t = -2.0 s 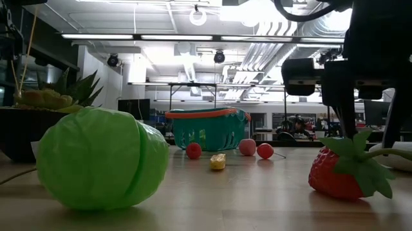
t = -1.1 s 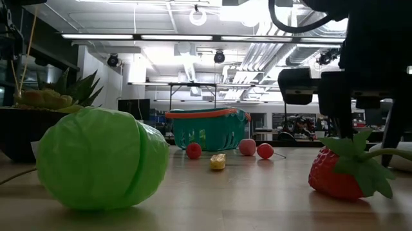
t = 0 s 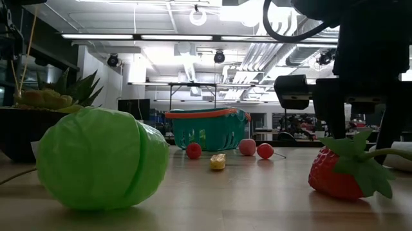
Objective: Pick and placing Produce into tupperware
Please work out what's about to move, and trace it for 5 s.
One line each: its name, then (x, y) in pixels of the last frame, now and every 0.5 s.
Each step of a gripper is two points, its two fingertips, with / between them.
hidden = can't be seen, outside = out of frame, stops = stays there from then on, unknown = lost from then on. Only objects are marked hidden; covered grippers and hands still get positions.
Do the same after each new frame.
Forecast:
robot's right gripper: (374, 175)/(345, 170) (378, 175)/(349, 170) (384, 176)/(357, 172) (381, 176)/(360, 172) (378, 175)/(362, 172) (374, 127)/(359, 127) (340, 64)/(328, 65) (252, 43)/(247, 43) (223, 65)/(222, 65) (206, 79)/(206, 80) (214, 95)/(215, 95)

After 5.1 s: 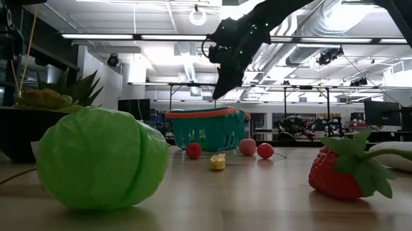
robot's right gripper: (214, 97)/(215, 98) (218, 104)/(219, 105) (221, 116)/(222, 118) (215, 117)/(217, 118) (216, 118)/(218, 119) (213, 119)/(215, 120) (213, 121)/(214, 122) (213, 121)/(214, 122) (212, 121)/(215, 122) (212, 121)/(215, 122) (210, 118)/(213, 120)

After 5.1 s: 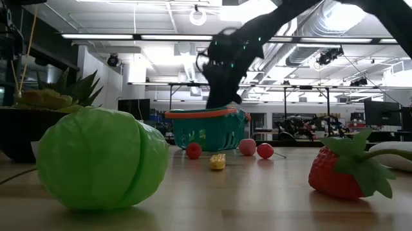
robot's right gripper: (207, 110)/(209, 113) (210, 40)/(208, 48) (216, 3)/(211, 16) (247, 21)/(245, 34) outside outside outside outside (402, 40)/outside (387, 91)/(405, 106) (402, 105)/outside

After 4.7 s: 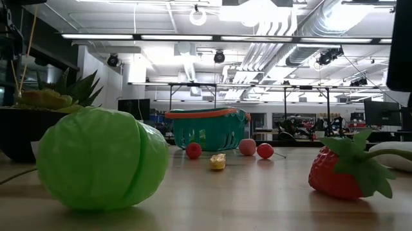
red toy strawberry with green stem: (349, 168) (349, 168) (342, 168) (316, 167) stops
robot's right gripper: (399, 99)/outside (403, 109)/outside (392, 148)/outside (365, 151)/(384, 161) (374, 157)/(390, 164) (354, 154)/(367, 159) (340, 152)/(353, 157) (335, 151)/(343, 155) (339, 153)/(345, 155) (335, 153)/(340, 155) (337, 156)/(342, 158)

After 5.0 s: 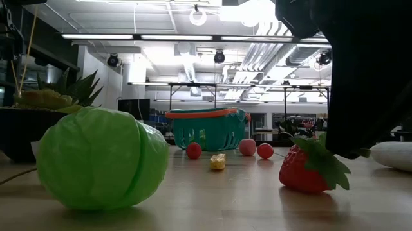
red toy strawberry with green stem: (313, 166) (313, 165) (312, 165) (300, 130) (278, 71) (257, 13) (235, 20) (212, 44) (222, 78) hidden hidden
robot's right gripper: (337, 156)/(342, 158) (340, 157)/(345, 159) (332, 163)/(337, 165) (334, 164)/(334, 164) (339, 156)/(339, 156) (297, 3)/(297, 3) outside (219, 43)/(219, 43) (228, 77)/(228, 77) (222, 107)/(222, 107) (215, 117)/(215, 117)

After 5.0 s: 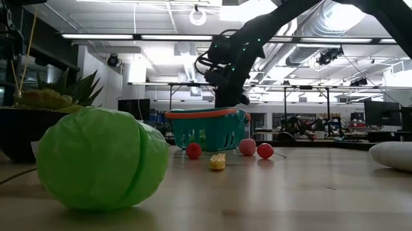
robot's right gripper: (215, 117)/(215, 117) (216, 121)/(216, 121) (216, 122)/(216, 122) (215, 122)/(217, 123) (209, 91)/(212, 92) (223, 43)/(223, 47) (253, 49)/(252, 52) (273, 59)/(272, 63) (266, 91)/(266, 95) (282, 107)/(279, 109) (283, 131)/(275, 132)

